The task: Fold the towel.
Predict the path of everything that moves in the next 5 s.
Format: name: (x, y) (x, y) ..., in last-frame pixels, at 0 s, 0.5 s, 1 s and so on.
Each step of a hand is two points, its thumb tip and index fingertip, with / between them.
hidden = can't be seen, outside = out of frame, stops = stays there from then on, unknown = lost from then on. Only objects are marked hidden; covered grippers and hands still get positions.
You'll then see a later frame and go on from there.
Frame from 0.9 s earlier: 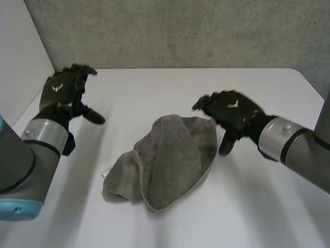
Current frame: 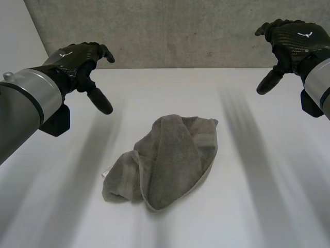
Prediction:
gray towel: (163, 161) (163, 161) (163, 162) (162, 161) (161, 160) (160, 160) (162, 106) (164, 53) (154, 58) (138, 116) (140, 127)
left hand: (109, 111)/(113, 61) (115, 143)/(136, 100) (123, 183)/(148, 157) (122, 184)/(147, 152) (121, 185)/(146, 148) (120, 186)/(145, 144) outside outside outside (84, 116)/(86, 106) (68, 119)/(73, 110)
right hand: (260, 91)/(257, 34) (251, 148)/(220, 106) (224, 174)/(203, 154) (218, 175)/(199, 157) (211, 176)/(196, 159) (205, 177)/(192, 162) outside outside outside (214, 146)/(203, 130) (223, 159)/(211, 139)

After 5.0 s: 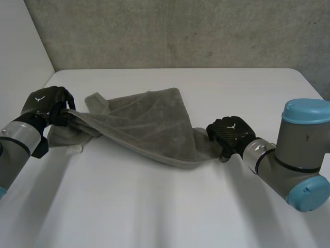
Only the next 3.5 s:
gray towel: (140, 127) (141, 128) (154, 111) (164, 87) (159, 39) (154, 54) (151, 120) (152, 123)
left hand: (68, 119)/(73, 110) (69, 121)/(74, 111) (62, 96)/(70, 85) (57, 76)/(67, 65) outside outside (82, 135)/(87, 126) (82, 151)/(89, 141)
right hand: (223, 159)/(211, 139) (219, 165)/(209, 146) (254, 93)/(246, 79) (282, 35)/(275, 25) outside outside (253, 139)/(245, 131) (259, 147)/(252, 139)

